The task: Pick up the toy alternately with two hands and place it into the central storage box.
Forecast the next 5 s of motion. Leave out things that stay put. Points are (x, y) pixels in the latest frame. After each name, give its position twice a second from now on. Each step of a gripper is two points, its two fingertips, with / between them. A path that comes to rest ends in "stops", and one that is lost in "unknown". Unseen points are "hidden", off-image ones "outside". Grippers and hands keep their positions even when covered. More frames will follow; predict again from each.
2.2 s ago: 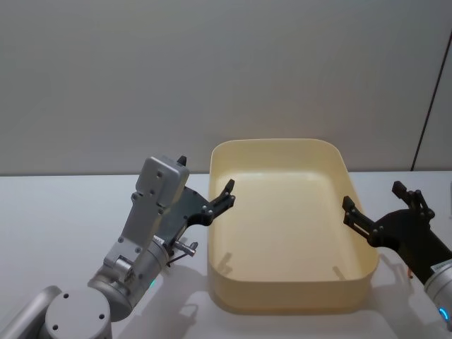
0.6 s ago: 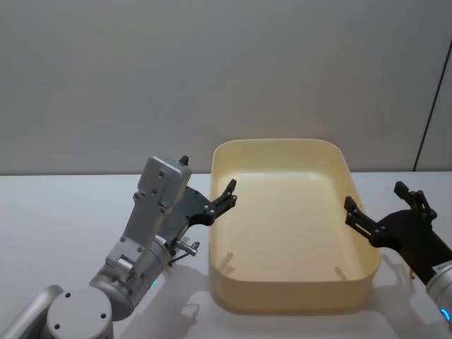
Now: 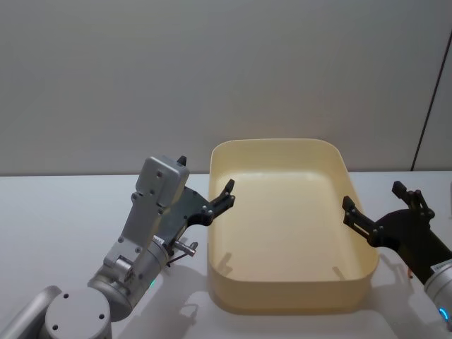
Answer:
orange striped toy tiger: (415, 239) (415, 239) (415, 239) (415, 239) (415, 239) (415, 239) (415, 239) (412, 237) (406, 221) (400, 194) (386, 167)
robot's right gripper: (347, 198)/(394, 183) (347, 198)/(394, 183) (350, 197)/(397, 182) (384, 201)/(434, 189) (411, 217)/outside (399, 222)/(447, 217) (388, 231)/(434, 225) (390, 233)/(422, 229) (398, 233)/(412, 231) (398, 215)/(412, 213) (376, 161)/(391, 158)

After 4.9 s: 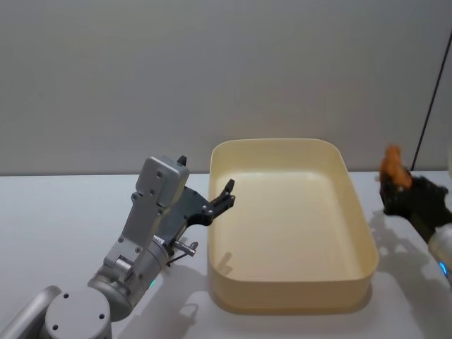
orange striped toy tiger: (395, 172) (350, 143) (276, 222) (267, 220) stops
robot's right gripper: (383, 171)/(398, 168) (337, 147)/(350, 143) (289, 169)/(312, 161) (291, 170)/(330, 156) (358, 155)/(402, 145) (439, 161)/outside outside outside outside outside outside

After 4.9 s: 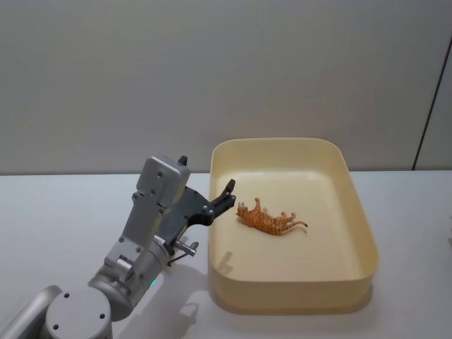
yellow toy animal: hidden (451, 198) (430, 172) (378, 147) (322, 171) (294, 213) stops
robot's left gripper: (181, 161)/(227, 183) (181, 161)/(227, 183) (181, 161)/(227, 183) (181, 161)/(227, 183) (181, 161)/(227, 183) (181, 161)/(227, 183) (181, 161)/(227, 183) (178, 165)/(224, 187) (148, 187)/(195, 206) (148, 203)/(192, 221) (150, 214)/(190, 230)
robot's right gripper: outside outside (423, 177)/(439, 175) (364, 145)/(379, 141) (318, 152)/(335, 146) (295, 161)/(328, 148) (323, 144)/(363, 132) (344, 135)/(387, 124) (351, 132)/(394, 122) stops

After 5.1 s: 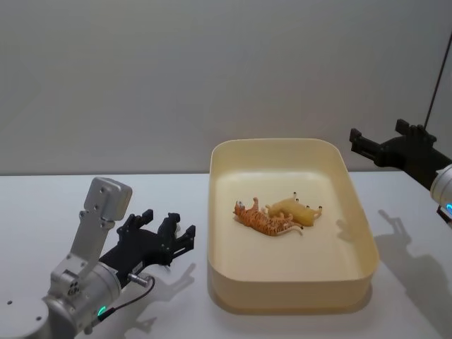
black toy panther: (167, 236) (167, 236) (167, 236) (166, 230) (165, 214) (163, 199) (169, 178) (193, 156) (230, 171) (250, 221) (243, 249)
robot's left gripper: (149, 215)/(190, 230) (149, 216)/(188, 230) (150, 220)/(189, 231) (155, 226)/(185, 232) (163, 229)/(178, 232) (159, 210)/(172, 212) (159, 171)/(172, 173) (186, 154)/(199, 158) (229, 145)/(241, 151) (256, 137)/(278, 149) (260, 133)/(293, 151)

